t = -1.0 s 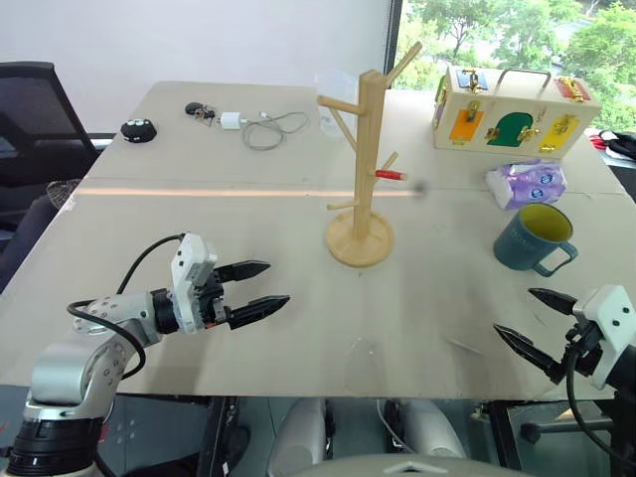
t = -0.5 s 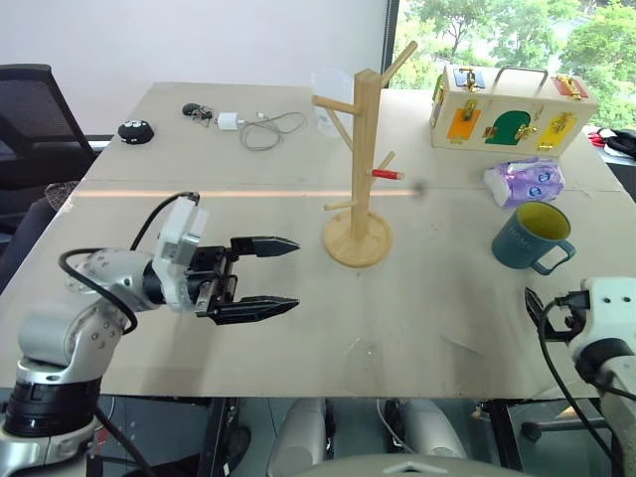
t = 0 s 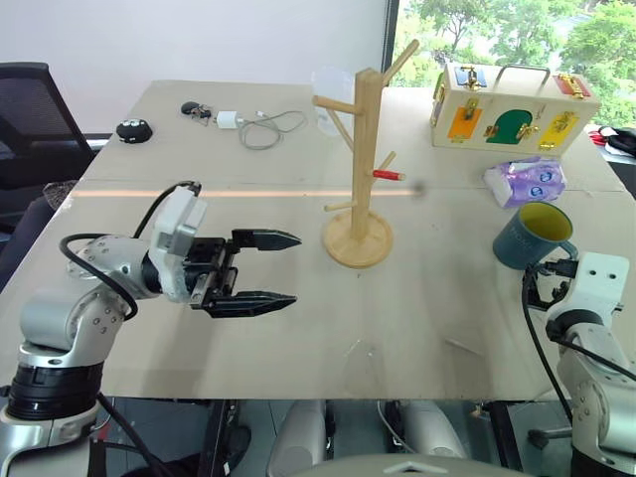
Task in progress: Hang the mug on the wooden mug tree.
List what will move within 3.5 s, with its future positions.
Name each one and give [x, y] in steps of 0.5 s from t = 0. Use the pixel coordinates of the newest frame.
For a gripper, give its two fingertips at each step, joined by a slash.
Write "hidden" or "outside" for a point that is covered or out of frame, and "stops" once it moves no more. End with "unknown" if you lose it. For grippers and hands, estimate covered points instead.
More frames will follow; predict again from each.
blue mug with yellow-green interior: [533, 237] [529, 235] [526, 237] [524, 239] [484, 227] [421, 213] [394, 205] [390, 209]
left gripper: [302, 241]/[297, 298] [300, 237]/[299, 294] [300, 237]/[300, 294] [300, 236]/[301, 293] [274, 230]/[276, 282] [239, 230]/[238, 277] [238, 233]/[242, 278] [247, 240]/[260, 280]
right gripper: [574, 258]/[531, 268] [561, 244]/[533, 254] [555, 245]/[530, 254] [548, 245]/[528, 254] [507, 223]/[495, 234] [439, 193]/[433, 205] [423, 190]/[415, 207] [441, 207]/[429, 232]

